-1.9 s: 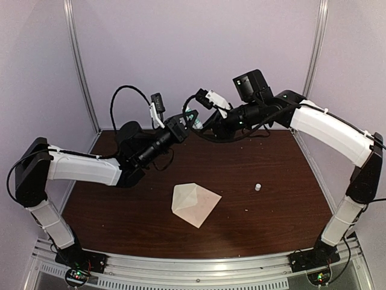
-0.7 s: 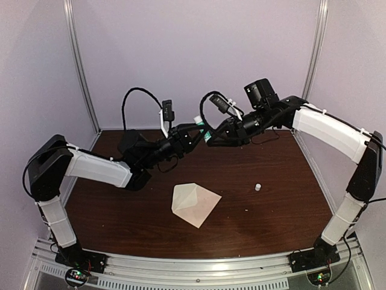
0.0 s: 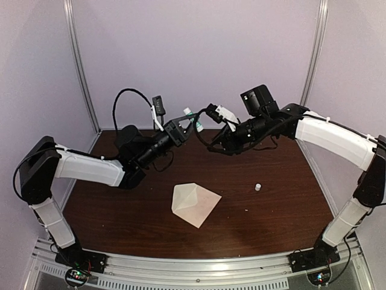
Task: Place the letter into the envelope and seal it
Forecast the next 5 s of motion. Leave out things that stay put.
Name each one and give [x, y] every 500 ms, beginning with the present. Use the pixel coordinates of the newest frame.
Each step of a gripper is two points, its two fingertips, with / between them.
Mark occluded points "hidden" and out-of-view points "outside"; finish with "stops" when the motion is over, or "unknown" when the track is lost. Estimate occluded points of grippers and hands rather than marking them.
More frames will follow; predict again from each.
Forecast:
green and white glue stick: [194, 120] [195, 123] [196, 124] [201, 125] [197, 119] [194, 121] [194, 121] [198, 121] [201, 123] [194, 125] [192, 126]
robot's left gripper: [196, 116]/[197, 116] [197, 120]/[199, 119] [197, 121]/[199, 120] [205, 124]/[207, 125] [197, 114]/[199, 114] [196, 118]/[198, 117] [196, 118]/[198, 117] [199, 117]/[201, 116] [204, 120]/[205, 120] [195, 122]/[197, 121] [194, 121]/[196, 121]
robot's right gripper: [208, 149]/[213, 142] [200, 136]/[206, 129] [202, 136]/[204, 133] [209, 141]/[208, 142] [207, 135]/[210, 131] [199, 135]/[205, 127] [198, 136]/[200, 131] [200, 135]/[201, 134] [206, 137]/[204, 140] [208, 135]/[211, 131] [198, 140]/[202, 133]

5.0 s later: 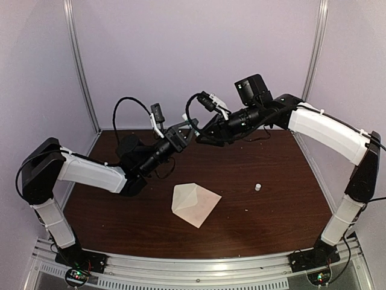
green and white glue stick: [192, 126] [193, 126] [198, 132] [203, 155] [201, 163] [201, 165] [202, 166] [203, 166] hidden [206, 162] [207, 162]
robot's left gripper: [194, 121]/[196, 120] [194, 120]/[195, 119] [176, 134]/[185, 135] [175, 144]/[183, 162] [191, 152]/[190, 169] [196, 152]/[193, 164] [201, 161]/[198, 168] [205, 160]/[204, 164] [198, 148]/[200, 153] [207, 164]/[208, 167] [208, 163]/[209, 166]
robot's right gripper: [197, 140]/[201, 133] [196, 136]/[198, 133] [205, 144]/[207, 142] [211, 167]/[211, 165] [210, 174]/[210, 173] [210, 176]/[210, 175] [210, 178]/[210, 177] [214, 173]/[213, 171] [232, 148]/[230, 139] [209, 153]/[208, 145] [207, 155]/[206, 149]

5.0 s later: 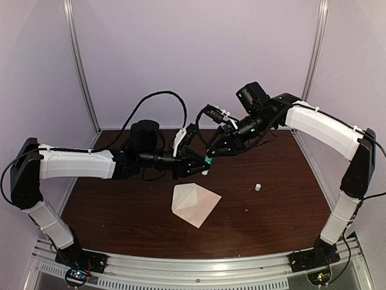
green and white glue stick: [207, 163] [207, 163] [207, 162] [206, 161] [205, 160] [204, 161] [204, 161] [210, 153] [213, 161] [206, 181] [199, 188]
robot's left gripper: [208, 163]/[209, 166] [207, 163]/[208, 166] [205, 159]/[208, 166] [206, 160]/[208, 167] [206, 162]/[207, 166] [206, 164]/[207, 167] [206, 164]/[207, 167] [203, 162]/[206, 169] [195, 168]/[195, 168] [182, 203]/[182, 203] [185, 206]/[185, 206]
robot's right gripper: [207, 156]/[206, 150] [205, 156]/[205, 154] [205, 156]/[205, 154] [204, 153]/[204, 151] [205, 155]/[204, 149] [205, 159]/[204, 153] [203, 162]/[203, 158] [205, 159]/[205, 156] [219, 164]/[220, 161] [204, 187]/[204, 183] [198, 189]/[198, 186]

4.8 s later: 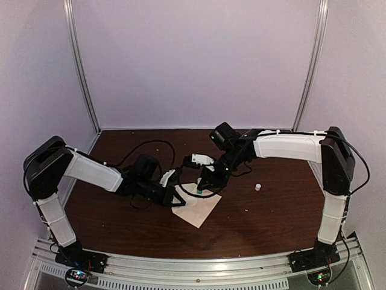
green and white glue stick: [200, 187] [199, 190] [198, 199] [200, 200] [198, 199] [198, 197] [199, 188] [198, 192] [196, 194] stops
robot's left gripper: [185, 204]/[185, 204] [186, 212]/[186, 212] stops
robot's right gripper: [199, 189]/[199, 185] [198, 191]/[198, 187] [197, 200]/[197, 197] [198, 202]/[198, 198] [197, 200]/[198, 196] [197, 198]/[197, 195] [197, 189]/[198, 185] [196, 193]/[197, 190] [195, 195]/[196, 192] stops

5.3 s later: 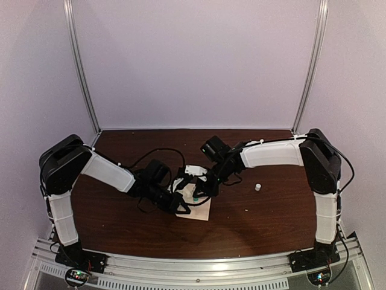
green and white glue stick: [196, 195] [196, 196] [195, 196] [196, 194] [197, 190] [208, 171] [223, 143] [228, 132] [225, 131] [223, 132] [219, 138]
robot's left gripper: [189, 212]/[189, 212] [189, 212]/[189, 212] [189, 212]/[189, 212] [189, 212]/[189, 212] [189, 212]/[189, 212] [190, 209]/[190, 209] [196, 152]/[201, 156] [212, 137]/[221, 146] [222, 135]/[225, 139] [224, 138]/[225, 140] [216, 144]/[218, 146]
robot's right gripper: [195, 196]/[196, 192] [195, 192]/[196, 188] [194, 197]/[195, 193] [195, 198]/[195, 194] [195, 191]/[197, 187] [202, 170]/[203, 166] [233, 137]/[234, 134] [228, 128]/[227, 127] [226, 128]/[225, 128] [226, 130]/[225, 129] [233, 125]/[232, 121]

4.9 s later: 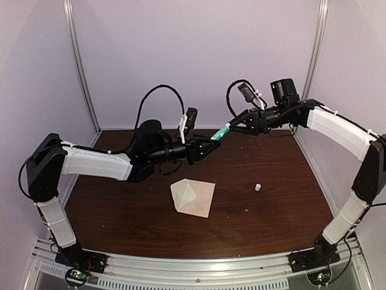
green and white glue stick: [220, 133] [217, 158] [216, 170] [215, 173] [215, 172] [213, 154] [211, 137] [209, 121] [209, 121] [209, 121] [196, 132]
robot's left gripper: [218, 141]/[219, 143] [211, 167]/[213, 169] [209, 177]/[210, 179] [209, 180]/[211, 181] [207, 178]/[210, 180] [185, 149]/[194, 154] [198, 126]/[205, 128] [207, 121]/[210, 121] [211, 120]/[213, 120] [213, 119]/[214, 119] [208, 126]/[209, 126]
robot's right gripper: [230, 128]/[228, 126] [233, 163]/[232, 151] [229, 174]/[226, 160] [226, 176]/[224, 168] [225, 175]/[224, 170] [226, 140]/[227, 137] [217, 131]/[217, 130] [216, 131]/[216, 130] [216, 131]/[215, 130] [215, 131]/[215, 131] [217, 134]/[217, 133]

